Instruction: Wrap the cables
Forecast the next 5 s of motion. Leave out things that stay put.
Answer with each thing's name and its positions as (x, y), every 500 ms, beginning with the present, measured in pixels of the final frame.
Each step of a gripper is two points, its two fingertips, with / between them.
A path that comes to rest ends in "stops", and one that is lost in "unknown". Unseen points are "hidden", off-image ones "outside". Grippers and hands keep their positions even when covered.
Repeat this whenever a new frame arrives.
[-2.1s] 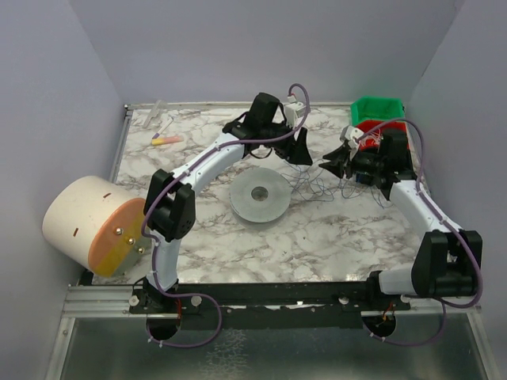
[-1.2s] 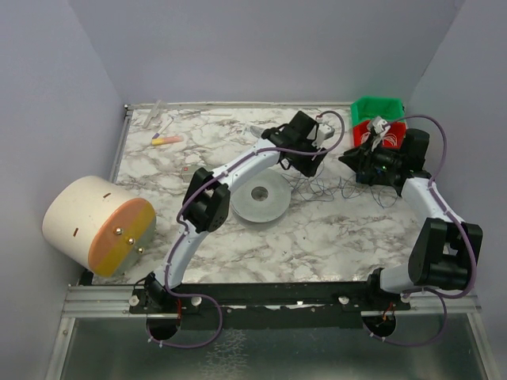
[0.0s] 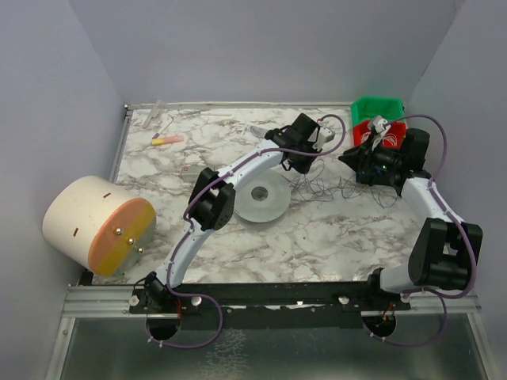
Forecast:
robot's left gripper: (308, 172)/(308, 172) (305, 167)/(312, 173) (302, 166)/(308, 171) (298, 169)/(306, 176) (300, 166)/(309, 175) (296, 171)/(304, 179) (293, 159)/(302, 169) (290, 163)/(299, 174) (293, 175)/(301, 186) (297, 178)/(305, 189) (300, 179)/(308, 190)

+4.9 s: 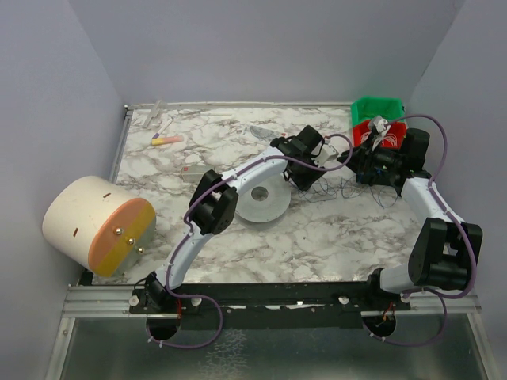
robot's left gripper: (300, 179)/(307, 190) (306, 178)/(313, 187) (308, 181)/(312, 186) (311, 180)/(311, 180) (315, 147)/(315, 147) (333, 160)/(333, 160) (336, 161)/(336, 161) (330, 158)/(338, 165) (261, 144)/(280, 164) (251, 193)/(257, 221) (241, 203)/(244, 228)
robot's right gripper: (338, 158)/(342, 154) (338, 158)/(342, 154) (338, 158)/(342, 154) (338, 159)/(342, 154) (333, 167)/(339, 153) (329, 174)/(333, 158) (331, 166)/(331, 165) (331, 167)/(331, 167) (334, 158)/(334, 158) (342, 155)/(342, 155) (342, 156)/(342, 156)

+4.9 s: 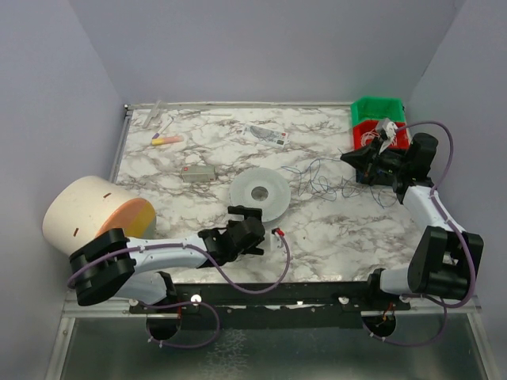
grey plastic spool: (260, 196) (260, 196) (268, 179) (266, 176) (267, 174) (267, 173) stops
robot's left gripper: (241, 208)/(243, 233) (245, 207)/(247, 221) (255, 185)/(255, 185) (253, 180)/(253, 180) (247, 171)/(248, 174) (238, 153)/(249, 177) (231, 138)/(246, 161) (252, 119)/(268, 145) (302, 145)/(311, 174) (305, 153)/(312, 181) (310, 168)/(313, 182)
robot's right gripper: (342, 156)/(342, 156) (342, 156)/(342, 156) (345, 153)/(345, 153) (346, 154)/(346, 154) (347, 156)/(347, 156) (345, 158)/(345, 158) (351, 147)/(351, 147) (350, 136)/(350, 136) (317, 170)/(317, 170) (314, 179)/(314, 179) (313, 179)/(313, 179)

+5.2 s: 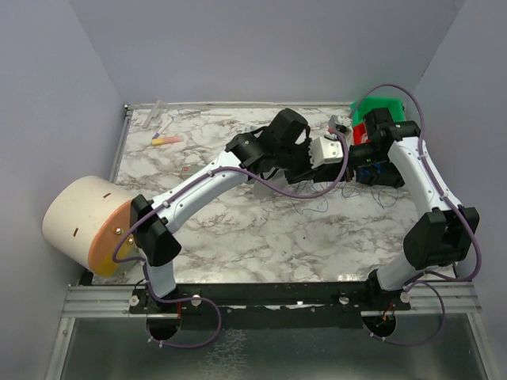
robot's left gripper: (312, 172)/(313, 179) (314, 171)/(314, 171) (303, 145)/(303, 145) (308, 150)/(308, 150) (310, 147)/(310, 147) (308, 148)/(308, 148) (306, 146)/(306, 146) (302, 140)/(302, 140) (308, 143)/(308, 143) stops
robot's right gripper: (313, 179)/(313, 179) (312, 180)/(311, 171) (312, 175)/(318, 157) (303, 162)/(316, 138) (293, 167)/(305, 142) (285, 170)/(296, 145) (294, 171)/(304, 146) (309, 168)/(319, 142) (288, 172)/(298, 147) (287, 177)/(295, 152) (309, 168)/(316, 146)

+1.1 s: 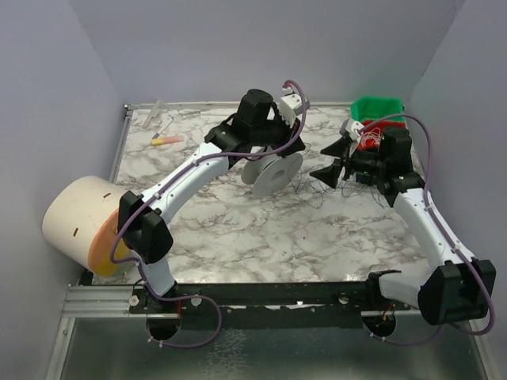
robot's left gripper: (306, 147)/(306, 147) (308, 149)/(308, 149) (309, 146)/(309, 146) (308, 149)/(308, 149) (303, 142)/(303, 142) (303, 143)/(303, 143) (307, 144)/(307, 144) (306, 144)/(306, 144) (307, 147)/(307, 147) (311, 151)/(311, 151) (313, 155)/(313, 155)
robot's right gripper: (311, 172)/(320, 152) (300, 163)/(312, 139) (290, 168)/(301, 143) (285, 170)/(295, 145) (304, 171)/(314, 145) (306, 165)/(318, 140) (286, 175)/(294, 150) (293, 176)/(301, 152) (309, 165)/(316, 144) (307, 161)/(308, 156) (308, 161)/(309, 157)

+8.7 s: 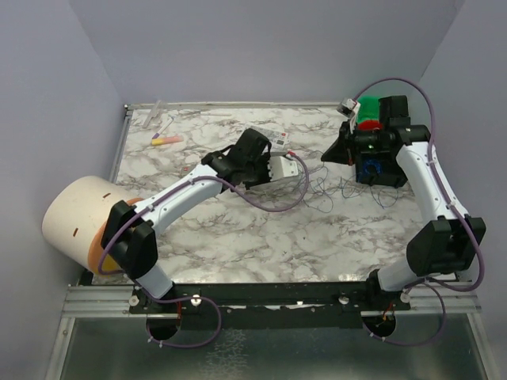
grey plastic spool: (270, 173) (264, 183) (261, 188) stops
thin blue cable: (335, 187) (334, 194) (335, 196) (335, 195) (334, 195) (334, 196) (333, 197) stops
robot's left gripper: (263, 177)/(263, 177) (254, 190)/(254, 190) (252, 196)/(252, 196) (252, 197)/(252, 197) (257, 195)/(257, 195) (258, 196)/(258, 196) (258, 197)/(258, 197) (258, 199)/(258, 199) stops
robot's right gripper: (321, 158)/(321, 158) (292, 187)/(292, 187) (289, 195)/(289, 195) (297, 186)/(297, 186) (292, 189)/(292, 189) (290, 192)/(290, 192) (289, 195)/(289, 195) (288, 201)/(288, 201) (289, 204)/(289, 204) (286, 206)/(286, 203) (290, 206)/(289, 197)

